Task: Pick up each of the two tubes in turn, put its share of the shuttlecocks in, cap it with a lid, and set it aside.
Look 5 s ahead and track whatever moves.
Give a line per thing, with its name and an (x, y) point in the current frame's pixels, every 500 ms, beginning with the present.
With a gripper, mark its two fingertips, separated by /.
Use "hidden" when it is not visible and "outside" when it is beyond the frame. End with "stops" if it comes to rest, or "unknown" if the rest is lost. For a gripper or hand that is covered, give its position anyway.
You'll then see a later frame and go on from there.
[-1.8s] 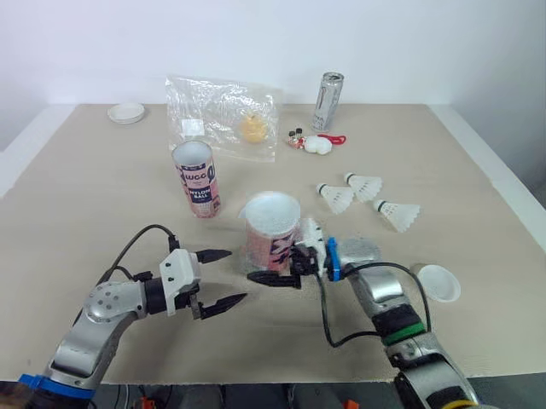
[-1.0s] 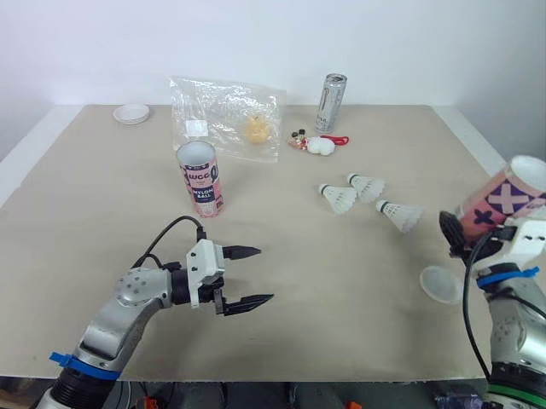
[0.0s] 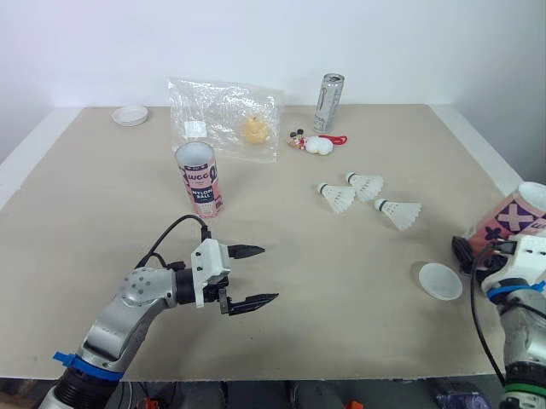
pink shuttlecock tube with navy label: (200, 179) (200, 179) (200, 179) (200, 179) (200, 179) (200, 178) (200, 177) (201, 177) (203, 179) (248, 222) (264, 233)
left gripper: (265, 250)/(279, 294) (266, 249)/(278, 293) (265, 247)/(276, 290) (249, 239)/(265, 276) (214, 220)/(241, 243) (207, 210)/(235, 227) (200, 200)/(230, 210) (195, 195)/(226, 201) (195, 196)/(225, 204) (238, 228)/(245, 251) (248, 241)/(250, 269)
right gripper: (453, 237)/(490, 233) (456, 255)/(497, 253) (441, 267)/(480, 260) (352, 255)/(372, 225) (293, 264)/(297, 226) (285, 256)/(291, 220) (278, 248)/(285, 214) (274, 240)/(285, 207) (278, 230)/(292, 200) (322, 205)/(355, 193) (325, 202)/(357, 196)

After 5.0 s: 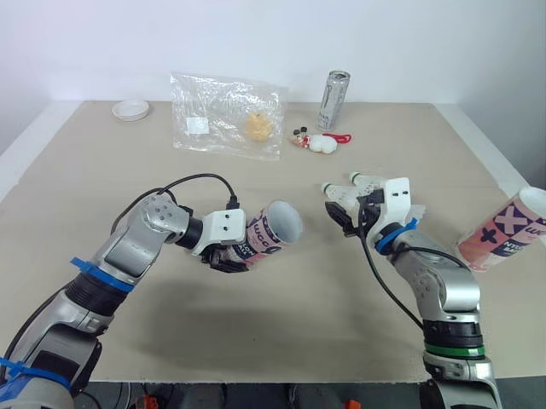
white shuttlecock: (338, 198) (338, 198) (336, 194) (337, 152) (305, 190) hidden hidden hidden hidden hidden hidden
right gripper: (325, 202)/(357, 196) (314, 199)/(344, 191) (326, 193)/(334, 190) (332, 166)/(342, 159) (305, 210)/(314, 199) (320, 200)/(330, 157) (369, 204)/(396, 183) (390, 213)/(424, 207) (385, 220)/(419, 216) (381, 219)/(411, 217) (391, 215)/(401, 213)

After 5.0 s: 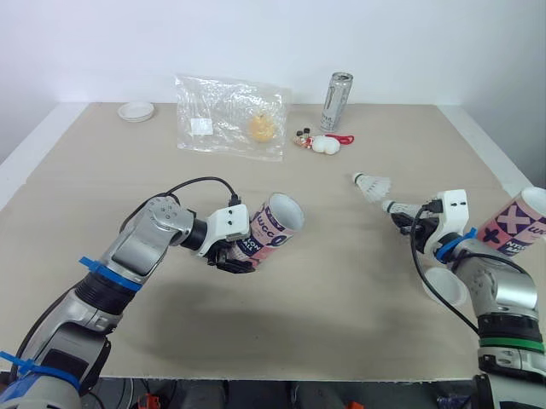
white shuttlecock: (406, 213) (370, 206) (335, 200) (313, 196) hidden hidden hidden hidden hidden hidden hidden
white shuttlecock: (368, 186) (368, 186) (368, 186) (368, 186) (368, 186) (368, 186) (368, 186) (368, 185) (356, 176) (314, 179) (293, 200)
right gripper: (391, 215)/(401, 213) (359, 215)/(369, 210) (328, 215)/(337, 207) (319, 207)/(333, 197) (346, 188)/(372, 176) (352, 186)/(384, 178) (346, 190)/(376, 185) (351, 189)/(368, 185) (347, 183)/(356, 179) (316, 194)/(324, 185) (303, 208)/(309, 192)

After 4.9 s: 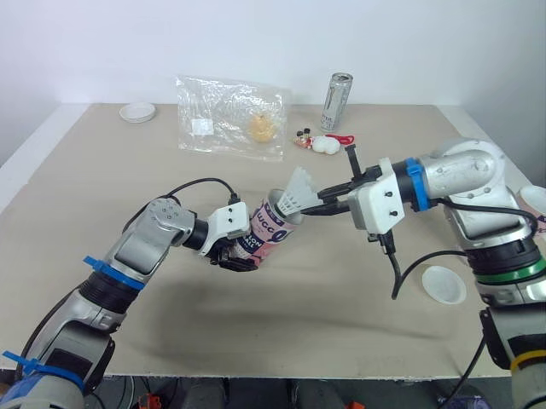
pink shuttlecock tube with navy label: (268, 227) (268, 227) (269, 229) (271, 229) (269, 229) (269, 228) (267, 227) (266, 225) (277, 238) (282, 244) (282, 244)
white shuttlecock: (295, 197) (284, 210) (280, 217) hidden hidden hidden (275, 214) (267, 210) (279, 225) (283, 231) (284, 232)
left gripper: (253, 240)/(259, 268) (253, 240)/(259, 268) (253, 240)/(258, 269) (254, 240)/(258, 269) (253, 240)/(257, 269) (253, 240)/(258, 269) (253, 239)/(263, 267) (258, 234)/(282, 257) (268, 246)/(291, 270) (273, 252)/(296, 278) (273, 252)/(296, 278)
right gripper: (300, 212)/(307, 201) (314, 193)/(318, 154) (301, 199)/(300, 182) (276, 223)/(274, 218) (261, 238)/(259, 234) (265, 226)/(263, 222) (289, 204)/(287, 197) (322, 193)/(323, 187) (372, 269)/(378, 238) (409, 292)/(414, 260) (420, 307)/(427, 276)

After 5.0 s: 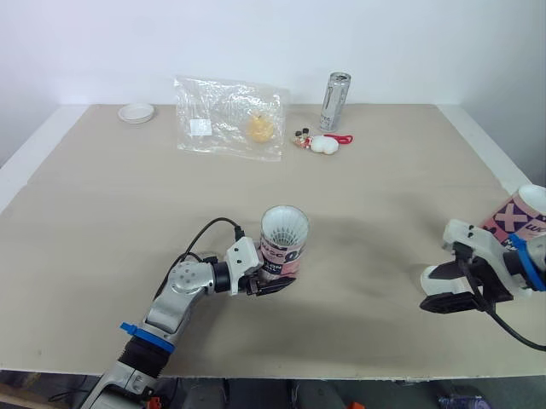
translucent white lid: (442, 284) (436, 280) (423, 266) (379, 213) (326, 187) (289, 200) (283, 209) (284, 211) stops
right gripper: (420, 307)/(427, 276) (421, 300)/(427, 282) (415, 284)/(420, 277) (380, 234)/(381, 227) (337, 208)/(335, 202) (305, 221)/(302, 215) (301, 228)/(297, 222) (301, 222)/(296, 210) (300, 209)/(292, 188) (299, 195)/(288, 165) (274, 198)/(274, 192)

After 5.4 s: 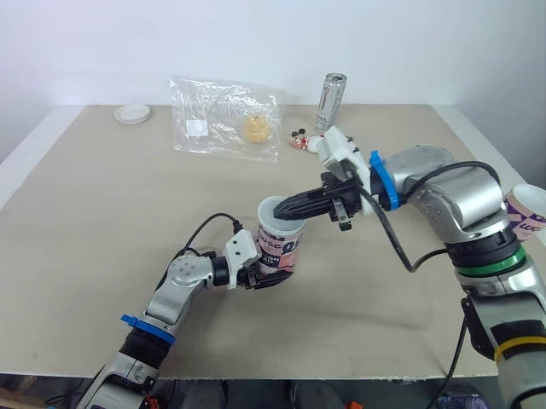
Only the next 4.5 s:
pink shuttlecock tube with navy label: (280, 237) (280, 237) (278, 238) (276, 240) (275, 241) (274, 242) (273, 242) (272, 244) (270, 246) (269, 249)
translucent white lid: (282, 215) (282, 215) (280, 217) (279, 218) (278, 218) (276, 219) (274, 221) (272, 223) (271, 225) (270, 228)
left gripper: (271, 247)/(293, 273) (271, 247)/(293, 273) (269, 247)/(291, 273) (268, 247)/(291, 274) (267, 248)/(290, 275) (265, 247)/(281, 280) (256, 246)/(264, 285) (244, 247)/(255, 285) (232, 247)/(247, 285) (230, 250)/(245, 290)
right gripper: (274, 216)/(274, 210) (270, 219)/(270, 213) (270, 223)/(269, 217) (290, 227)/(291, 218) (316, 232)/(318, 219) (313, 255)/(316, 231) (292, 284)/(296, 248) (283, 285)/(287, 248) (274, 286)/(278, 249) (265, 290)/(274, 253)

